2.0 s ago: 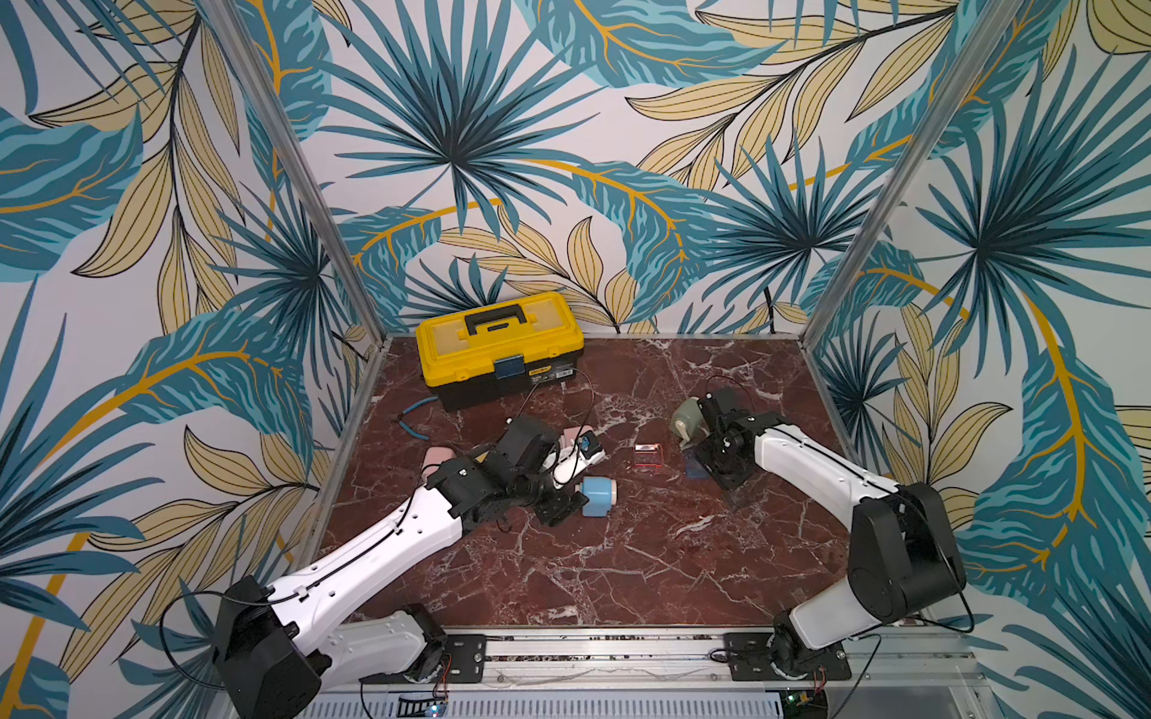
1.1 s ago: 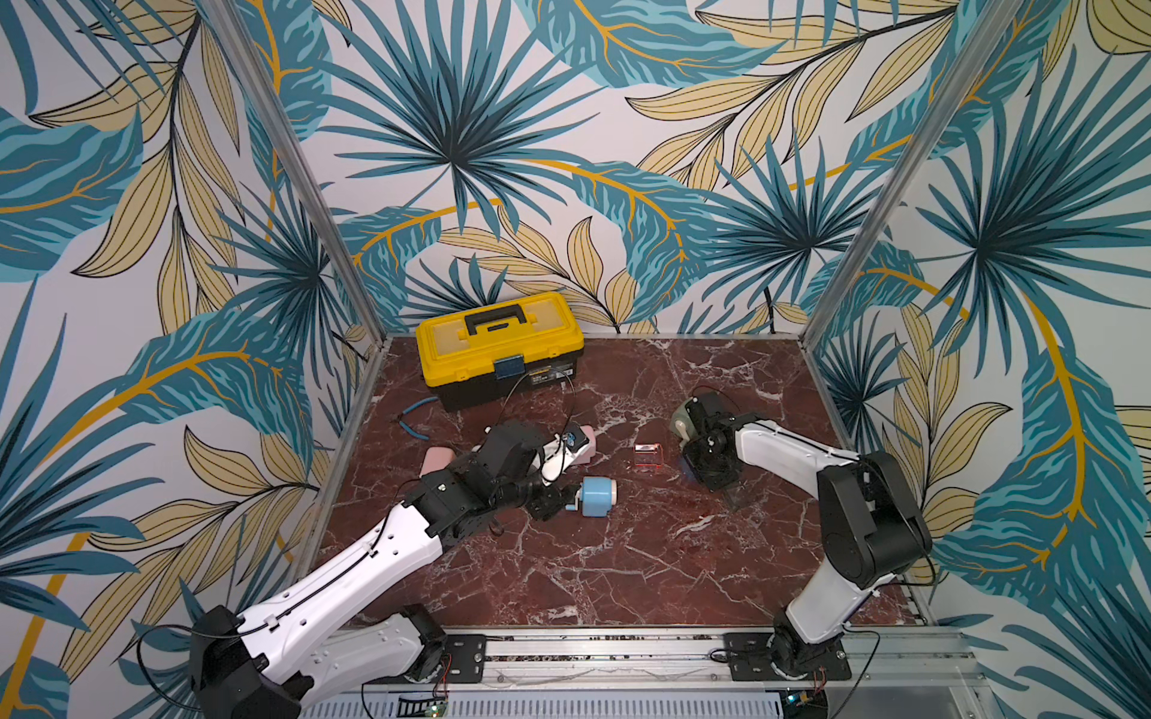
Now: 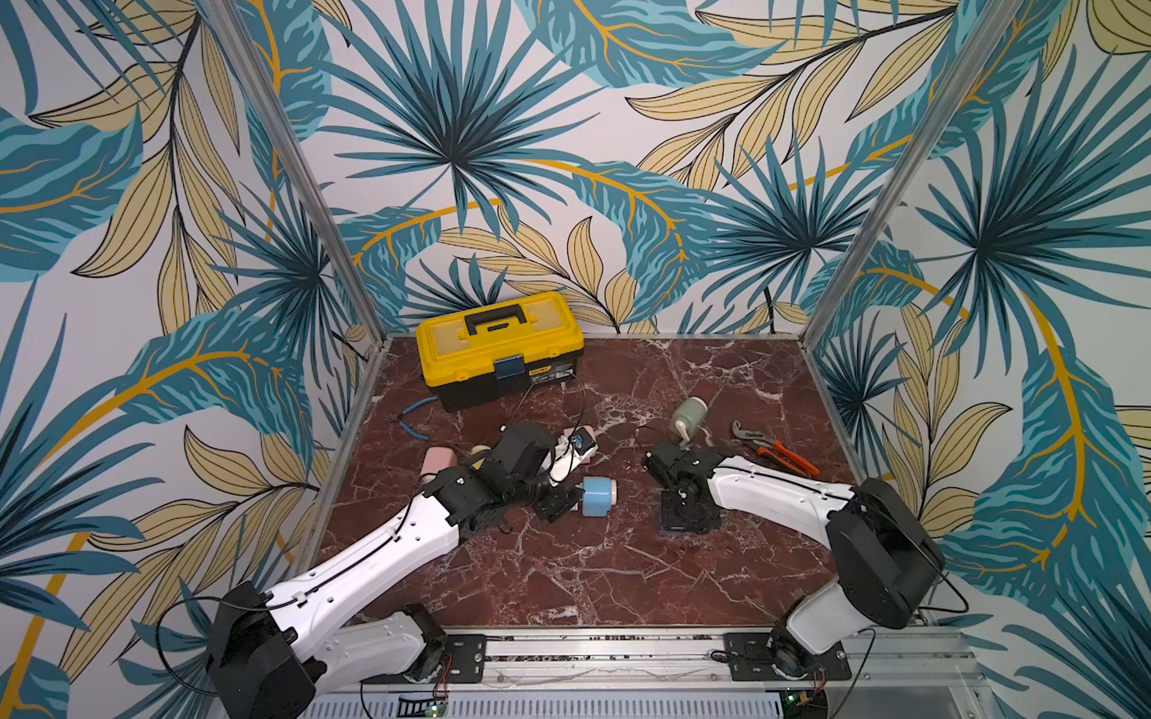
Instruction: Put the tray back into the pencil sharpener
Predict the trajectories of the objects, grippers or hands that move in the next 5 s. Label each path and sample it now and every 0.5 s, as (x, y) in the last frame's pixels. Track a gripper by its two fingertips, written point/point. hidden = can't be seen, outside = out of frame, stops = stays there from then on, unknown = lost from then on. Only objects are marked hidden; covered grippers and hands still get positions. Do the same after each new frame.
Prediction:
blue pencil sharpener: (595, 496) (595, 496) (595, 496) (595, 496) (599, 498) (613, 506) (626, 512) (635, 514) stops
robot's left gripper: (559, 461)/(581, 492) (568, 471)/(586, 506) (585, 464)/(597, 503) (588, 473)/(597, 511) (596, 483)/(599, 510) (606, 495)/(609, 521) (625, 494)/(628, 520) (633, 500)/(636, 527) stops
robot's right gripper: (685, 523)/(686, 523) (673, 516)/(691, 516) (697, 521)/(719, 526) (698, 523)/(720, 529) (692, 524)/(713, 530) (682, 518)/(702, 524) (679, 513)/(693, 520) (674, 515)/(684, 519) (662, 512)/(669, 516) (663, 509)/(672, 514) (669, 519)/(675, 522)

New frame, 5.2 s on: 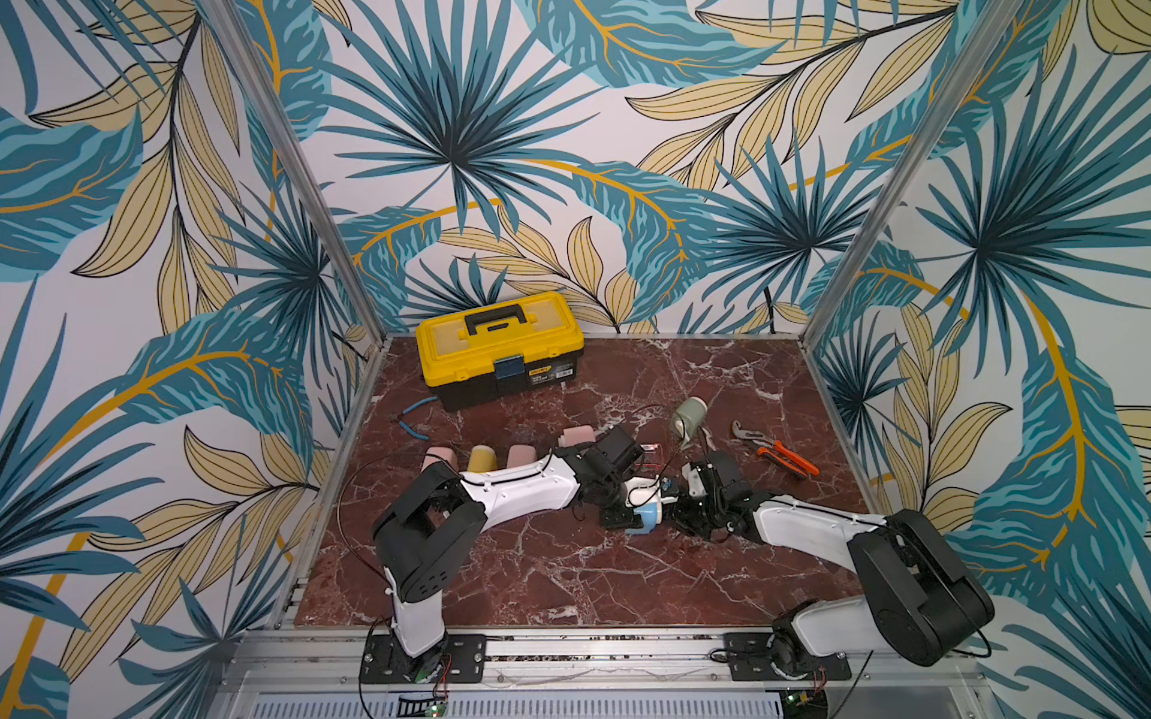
blue pencil sharpener: (640, 514) (625, 504) (608, 495) (588, 489) (572, 487) (561, 484) stops
robot's left gripper: (638, 498)/(640, 526) (630, 498)/(636, 524) (589, 486)/(611, 503) (569, 480)/(596, 487) (553, 478)/(580, 480) (545, 475)/(572, 477) (543, 476)/(571, 478) (542, 475)/(579, 478) (528, 433)/(571, 444) (519, 413)/(561, 427) (514, 415)/(557, 425)
robot's right gripper: (654, 515)/(659, 518) (659, 506)/(667, 512) (685, 494)/(695, 500) (687, 498)/(697, 504) (688, 497)/(698, 503) (689, 498)/(699, 504) (689, 497)/(700, 504) (689, 496)/(702, 504) (679, 474)/(694, 480) (661, 448)/(678, 451) (658, 454)/(668, 455)

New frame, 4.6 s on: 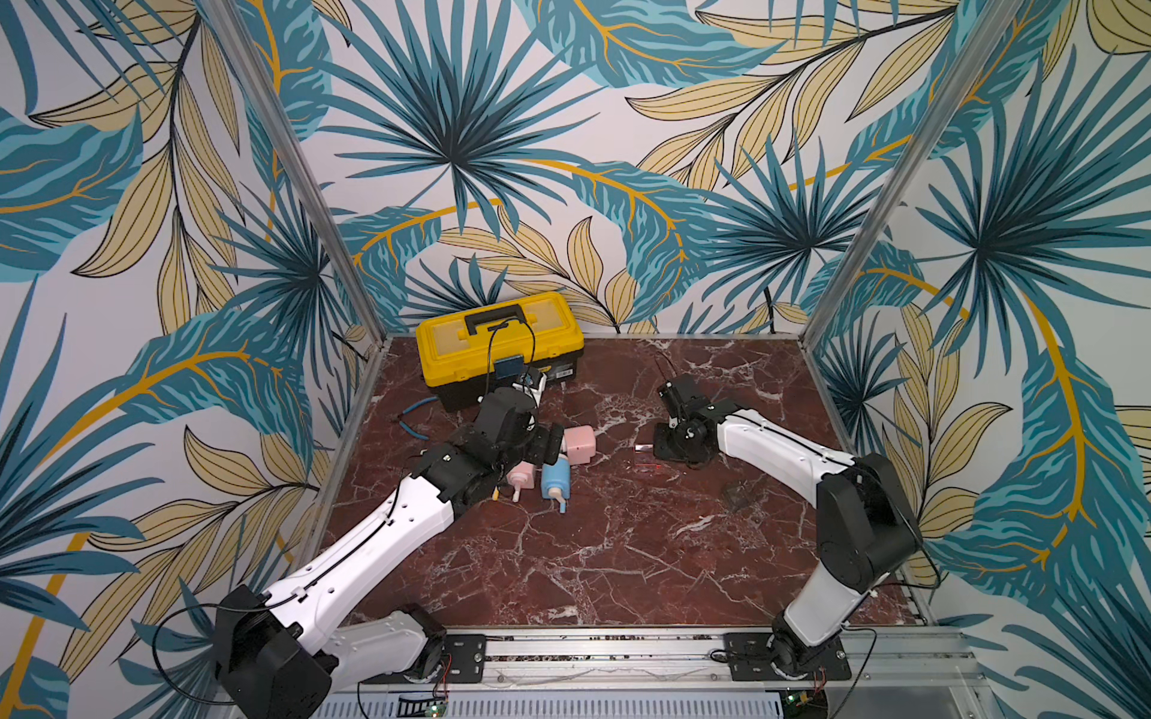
translucent pink tray: (647, 458) (650, 457) (656, 461) (671, 473) (677, 508) (674, 521) stops
robot's left gripper: (516, 413)/(559, 426) (513, 415)/(557, 424) (510, 416)/(553, 425) (509, 415)/(552, 425) (506, 421)/(549, 430) (510, 418)/(552, 428) (539, 393)/(572, 419) (566, 402)/(584, 437) (568, 411)/(583, 445) (575, 428)/(584, 457) (580, 434)/(584, 454)
robot's right gripper: (657, 450)/(674, 453) (658, 455)/(665, 456) (660, 453)/(660, 453) (677, 476)/(678, 476) (689, 522)/(690, 522) (684, 524)/(690, 524) (685, 502)/(705, 503) (698, 496)/(719, 498) stops

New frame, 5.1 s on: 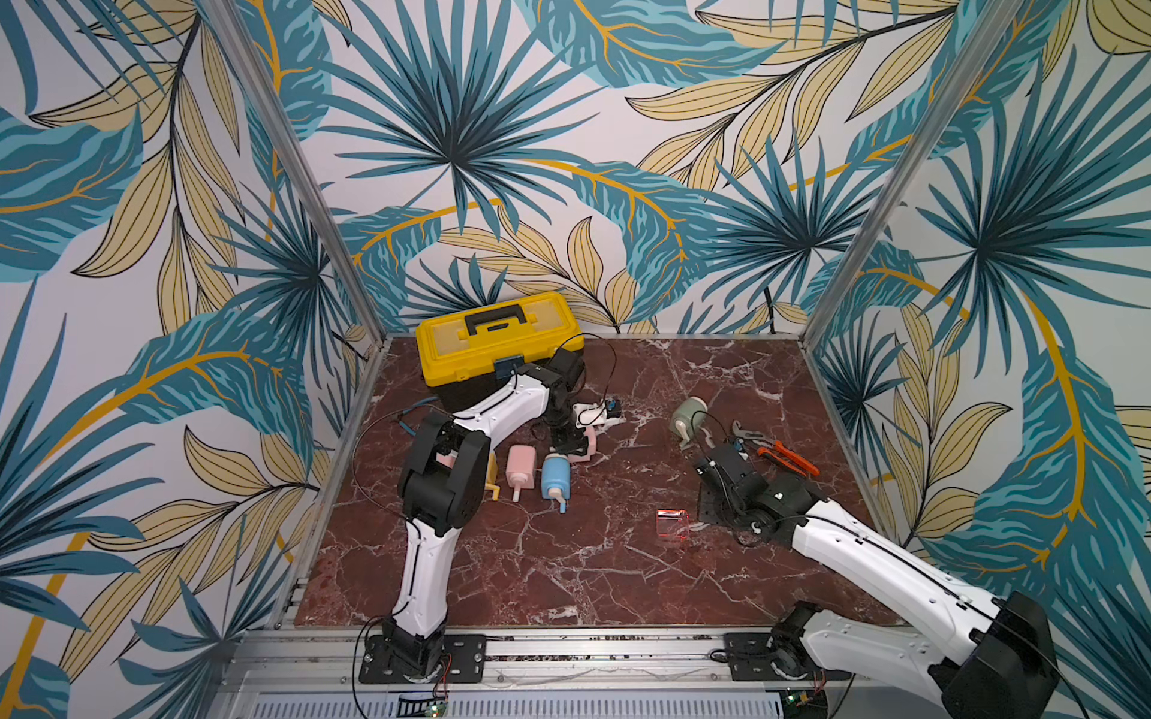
pink pencil sharpener: (581, 442) (599, 435) (616, 499) (622, 512) (627, 512) (628, 514) stops
robot's left gripper: (580, 432)/(584, 452) (601, 425)/(605, 447) (618, 486)/(621, 511) (624, 500)/(628, 525) (630, 496)/(634, 534) (615, 501)/(620, 531) (623, 502)/(627, 528) stops
robot's right gripper: (704, 501)/(724, 504) (709, 504)/(729, 508) (709, 517)/(728, 523) (705, 526)/(725, 533) (693, 526)/(712, 533) (684, 521)/(702, 527) (680, 520)/(691, 523) (668, 518)/(673, 520) stops

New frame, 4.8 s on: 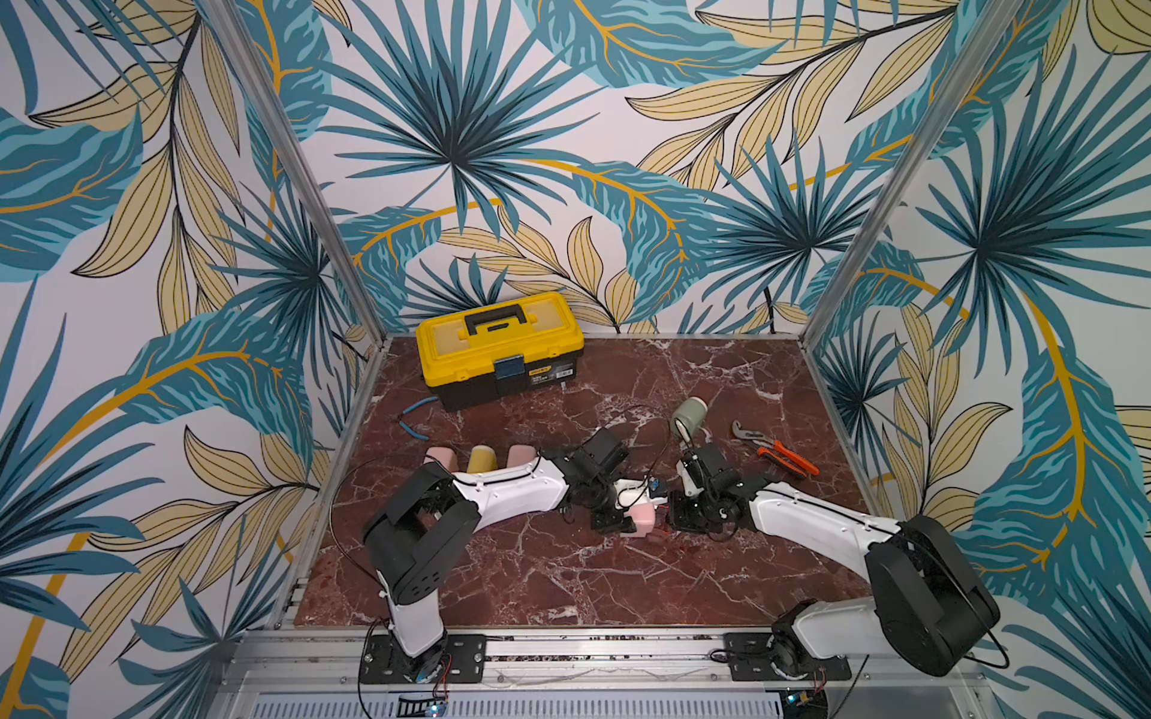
pink pencil sharpener: (637, 516) (637, 516) (637, 516) (637, 516) (637, 516) (630, 482) (621, 474) (611, 481) (604, 485) stops
robot's left gripper: (632, 505)/(634, 531) (632, 505)/(634, 530) (632, 504)/(635, 530) (632, 504)/(635, 530) (632, 504)/(635, 529) (625, 484)/(640, 505) (601, 465)/(627, 469) (590, 481)/(616, 484) (587, 480)/(612, 481) (580, 477)/(620, 479) (603, 424)/(649, 437)
robot's right gripper: (666, 520)/(673, 521) (667, 522)/(671, 522) (656, 513)/(666, 515) (669, 520)/(675, 522) (653, 515)/(659, 518) (693, 503)/(701, 506) (697, 510)/(705, 513) (699, 513)/(707, 517) (701, 512)/(709, 516) (703, 510)/(712, 514) (717, 468)/(729, 473)

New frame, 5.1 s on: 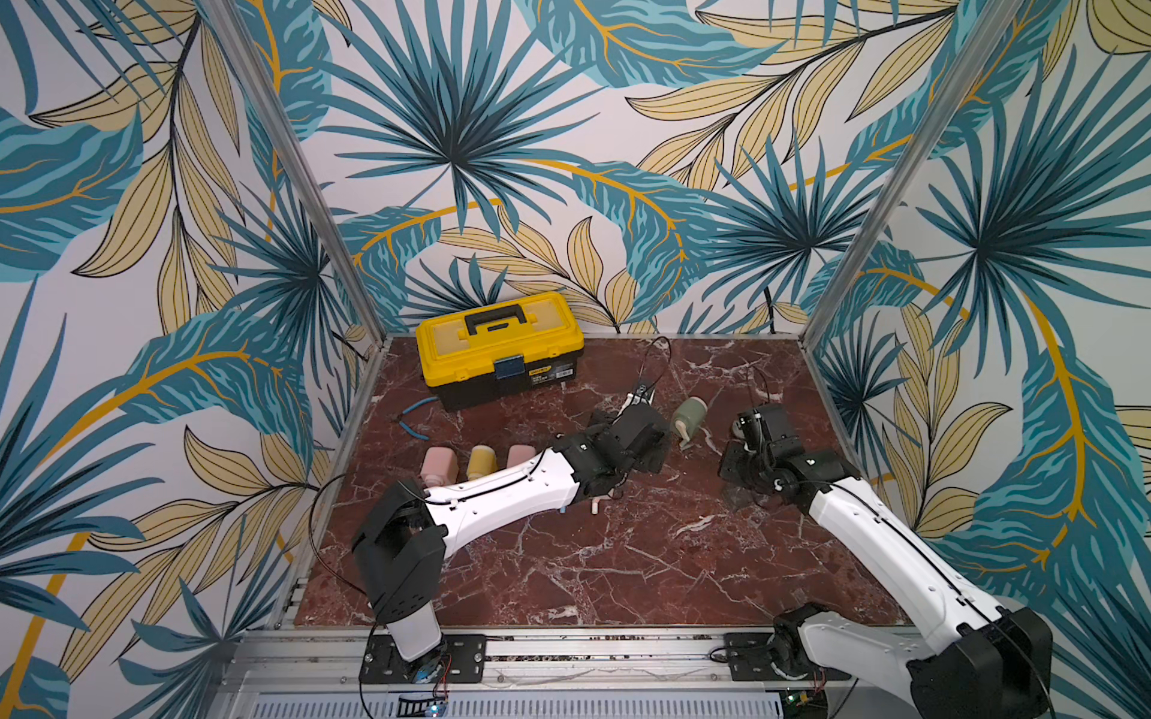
translucent grey tray: (737, 494) (737, 494) (737, 495) (737, 496) (737, 498) (727, 475) (709, 498) (691, 515) (683, 524) stops
robot's left gripper: (610, 419)/(657, 436) (650, 393)/(690, 418) (651, 389)/(690, 413) (645, 387)/(685, 410) (624, 383)/(668, 404) (588, 391)/(635, 405) (538, 411)/(587, 413) (531, 413)/(582, 415) (531, 412)/(582, 416) (542, 409)/(592, 414) (548, 406)/(597, 412)
robot's right gripper: (724, 463)/(738, 468) (752, 477)/(770, 489) (743, 505)/(757, 522) (744, 499)/(752, 511) (742, 506)/(743, 508) (740, 446)/(742, 447) (689, 497)/(689, 496) (679, 520)/(679, 519) (675, 516)/(678, 496) (696, 509)/(717, 511) (689, 531)/(702, 536)

